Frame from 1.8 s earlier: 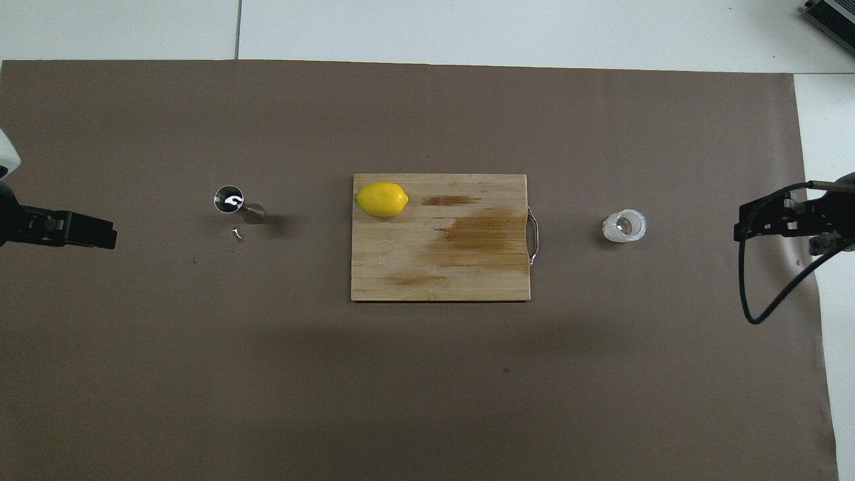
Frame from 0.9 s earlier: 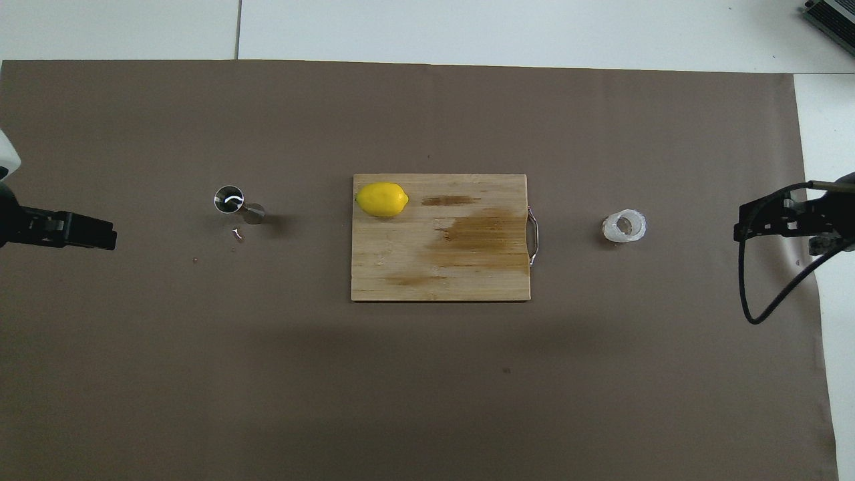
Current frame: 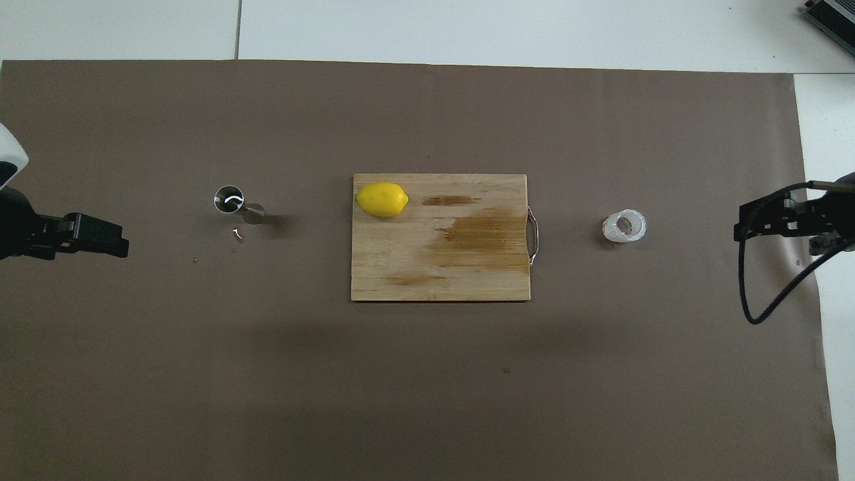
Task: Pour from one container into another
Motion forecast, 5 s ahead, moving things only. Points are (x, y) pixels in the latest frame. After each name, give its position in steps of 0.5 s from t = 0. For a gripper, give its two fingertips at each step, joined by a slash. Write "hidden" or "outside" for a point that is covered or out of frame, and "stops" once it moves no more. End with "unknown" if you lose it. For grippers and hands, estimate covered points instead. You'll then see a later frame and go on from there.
robot's left gripper: (119, 247)/(49, 249) (125, 244)/(72, 265) (143, 241)/(104, 282) (158, 239)/(128, 292) (177, 228)/(153, 282) (184, 216)/(165, 270) (195, 212)/(176, 267) (205, 201)/(187, 255) (211, 181)/(195, 234) (211, 167)/(199, 218) (219, 167)/(206, 216)

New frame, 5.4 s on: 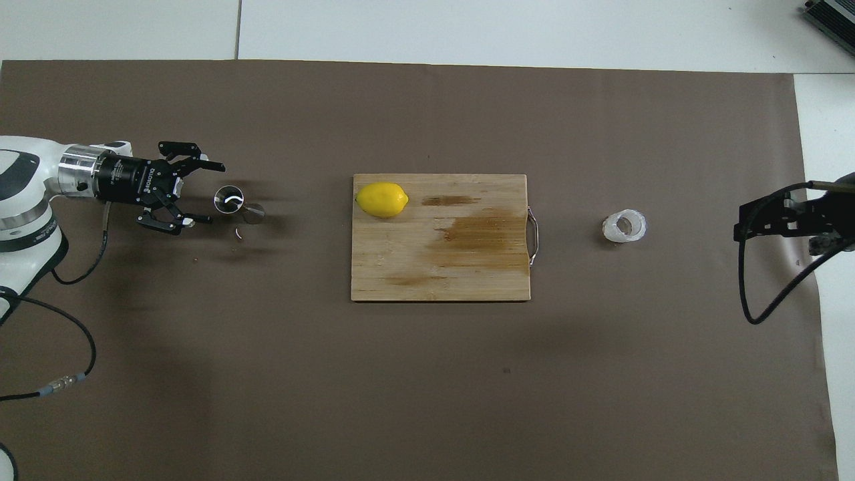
steel jigger: (238, 204) (238, 204) (238, 204) (238, 204) (238, 204) (238, 204) (238, 204) (238, 206) (240, 207) (250, 205) (286, 197)
robot's left gripper: (224, 173)/(212, 221) (234, 179)/(222, 227) (239, 180)/(227, 229) (234, 179)/(223, 228) (231, 179)/(221, 226) (233, 181)/(224, 224) (234, 184)/(227, 221) (235, 190)/(230, 216) (237, 190)/(232, 216) (248, 187)/(242, 213) (292, 181)/(285, 210)

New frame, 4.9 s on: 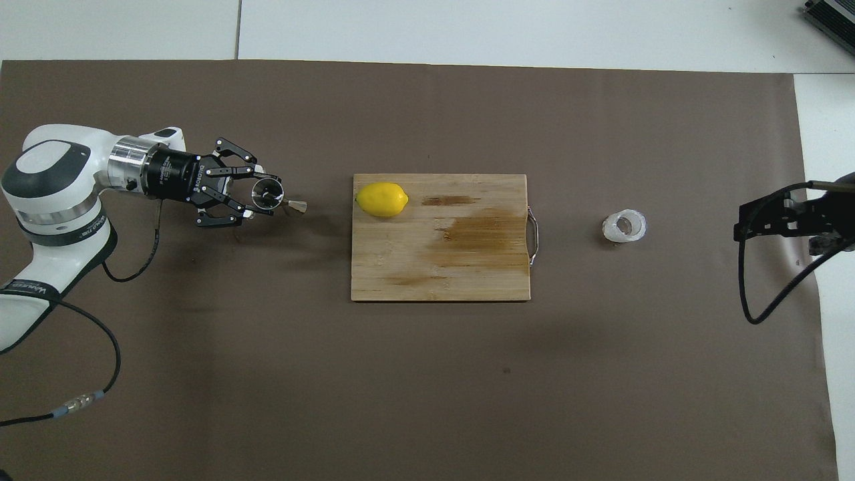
steel jigger: (277, 198) (315, 195) (409, 198) (450, 215) (472, 232) (488, 237) (489, 238) (506, 252) (505, 246) stops
robot's left gripper: (278, 181)/(271, 210) (353, 174)/(347, 205) (415, 180)/(410, 210) (457, 198)/(450, 227) (481, 216)/(472, 243) (495, 220)/(487, 247) (507, 233)/(497, 259) (514, 238)/(503, 263) (510, 229)/(501, 254) stops

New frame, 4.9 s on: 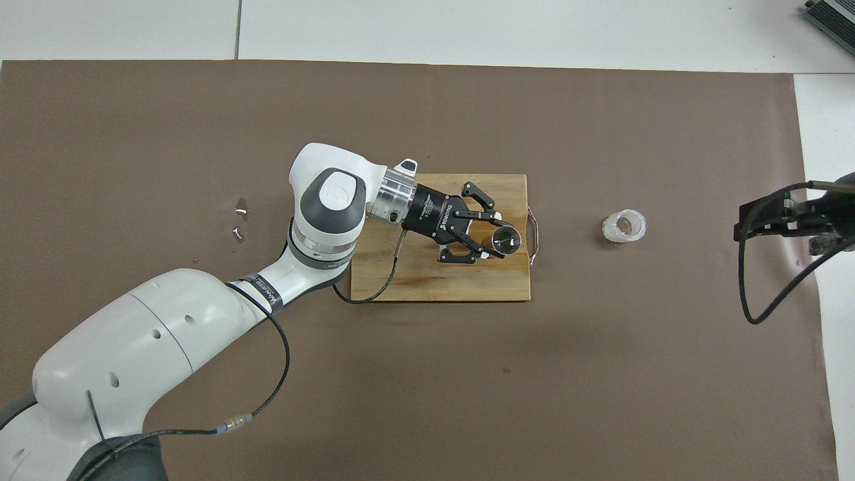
robot's left gripper: (509, 227)/(501, 252) (509, 227)/(501, 252) (511, 225)/(501, 255) (510, 217)/(495, 261) (511, 215)/(495, 263) (512, 195)/(495, 247) (481, 168)/(462, 225) (419, 164)/(395, 220) (353, 170)/(320, 220) (309, 174)/(264, 217) (247, 186)/(184, 217)
robot's right gripper: (810, 246)/(739, 233) (810, 246)/(739, 233) (810, 246)/(739, 233) (810, 246)/(739, 233) (810, 246)/(739, 233) (810, 246)/(739, 233) (825, 241)/(751, 228) (830, 243)/(756, 229) (823, 250)/(750, 251) (813, 266)/(776, 315) (779, 253)/(768, 313)

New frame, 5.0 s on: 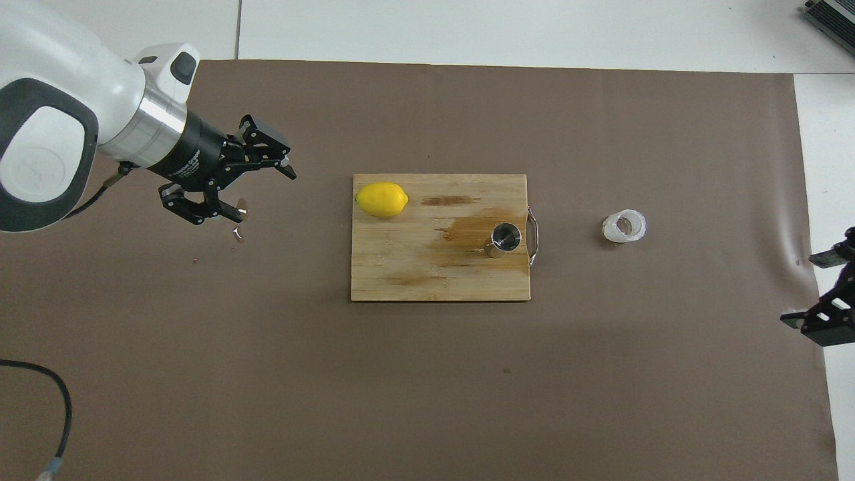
small clear cup: (624, 226) (624, 226) (624, 226) (624, 226) (624, 226) (624, 226) (624, 226) (624, 225) (608, 216) (556, 213) (530, 226)
robot's left gripper: (243, 188)/(178, 217) (160, 195)/(86, 215) (114, 215)/(37, 230) (143, 213)/(69, 224) (135, 217)/(60, 221) (119, 218)/(45, 224) (117, 210)/(42, 216) (126, 212)/(52, 217) (112, 212)/(38, 218) stops
robot's right gripper: (775, 251)/(764, 311) (722, 213)/(711, 261) (682, 211)/(678, 255) (666, 214)/(668, 260) (641, 204)/(642, 249) (628, 205)/(630, 249) (616, 208)/(618, 252) (609, 215)/(610, 239) (598, 204)/(599, 228) (547, 201)/(546, 229) (532, 217)/(533, 245)

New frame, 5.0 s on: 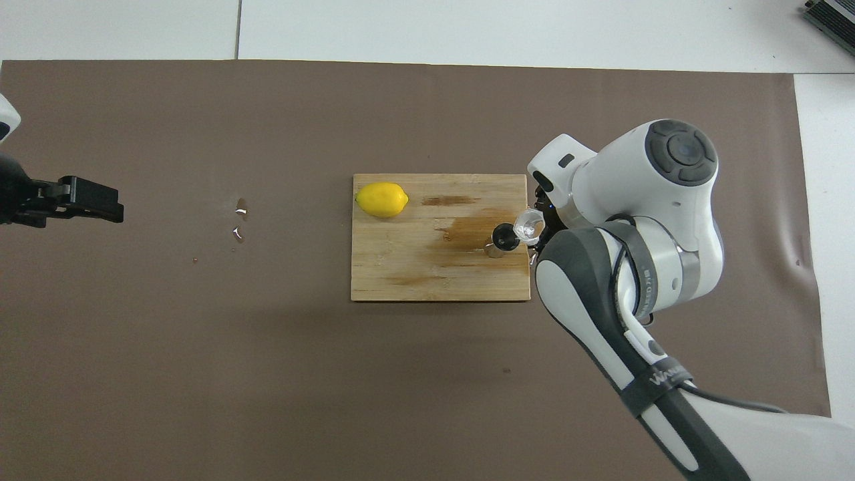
robot's right gripper: (533, 217)/(533, 245) (533, 215)/(536, 242) (534, 210)/(538, 238) (543, 211)/(548, 240) (543, 209)/(549, 238) (542, 207)/(549, 236) (540, 209)/(546, 237) (538, 209)/(545, 237) (537, 209)/(543, 238) (534, 217)/(537, 245) (556, 205)/(555, 235)

